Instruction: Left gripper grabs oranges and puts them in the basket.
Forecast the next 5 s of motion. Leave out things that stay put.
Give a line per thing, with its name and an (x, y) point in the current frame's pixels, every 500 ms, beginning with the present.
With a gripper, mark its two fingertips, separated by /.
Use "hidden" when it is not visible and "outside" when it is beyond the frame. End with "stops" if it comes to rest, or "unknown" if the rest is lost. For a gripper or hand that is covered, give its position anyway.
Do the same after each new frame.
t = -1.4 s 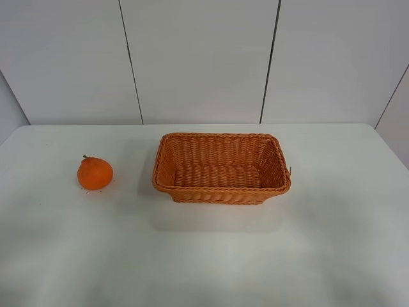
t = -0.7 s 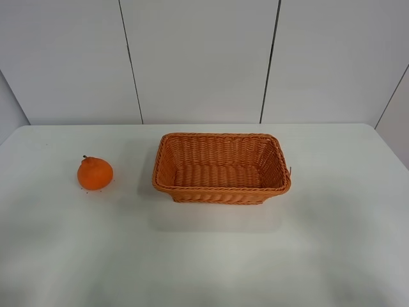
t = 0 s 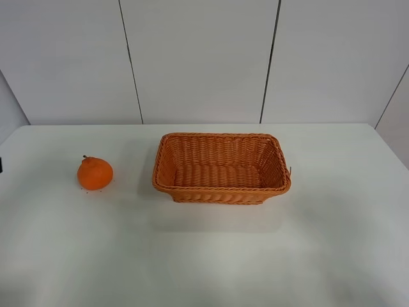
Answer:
orange with stem: (95, 173) (95, 173) (95, 173) (97, 175) (95, 176) (94, 173) (122, 145) (166, 139) (222, 147) (222, 161) (220, 170)
left gripper: outside outside outside (73, 175)/(106, 178) (81, 172)/(96, 178) (81, 168)/(94, 175) (110, 140)/(123, 147) (156, 134)/(168, 141) (213, 141)/(223, 148) (213, 156)/(222, 162) (211, 164)/(221, 171)

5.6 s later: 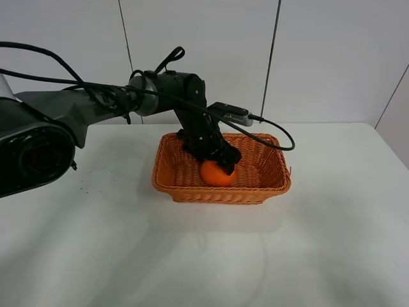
left gripper: (202, 162)/(229, 175) (199, 156)/(230, 170) (194, 115)/(228, 130) (137, 101)/(174, 113) (81, 87)/(120, 96) (33, 73)/(72, 80) (15, 64)/(46, 70) (0, 56)/(25, 61) outside outside outside

